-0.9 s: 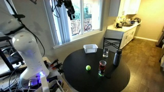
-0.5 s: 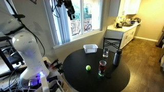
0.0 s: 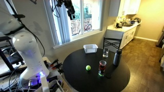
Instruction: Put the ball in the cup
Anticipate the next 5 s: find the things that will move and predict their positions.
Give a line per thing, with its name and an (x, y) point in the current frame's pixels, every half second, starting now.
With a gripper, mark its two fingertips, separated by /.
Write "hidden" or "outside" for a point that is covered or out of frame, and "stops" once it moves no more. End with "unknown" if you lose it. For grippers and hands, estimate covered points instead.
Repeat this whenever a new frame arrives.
gripper: (74, 18)/(72, 20) (80, 22)/(77, 22) (86, 33)/(83, 32) (85, 38)/(82, 37) (91, 43)/(87, 43) (91, 45)/(87, 45) (91, 45)/(87, 45) (90, 53)/(87, 51) (89, 58)/(87, 55) (89, 62)/(88, 59) (89, 66)/(88, 62)

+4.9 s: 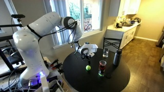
green tennis ball: (88, 68) (88, 68) (88, 68) (88, 68) (89, 66) (90, 63) (92, 59) (96, 58) (99, 58) (100, 60) (102, 61)
gripper: (89, 65)/(88, 62) (89, 67)/(88, 63) (88, 68)/(87, 65) (89, 70)/(88, 67) (89, 69)/(88, 66) (90, 63)/(89, 61) (93, 60)/(92, 58) (97, 60)/(96, 58) (99, 59)/(98, 57) (100, 61)/(100, 59) (103, 63)/(102, 60)

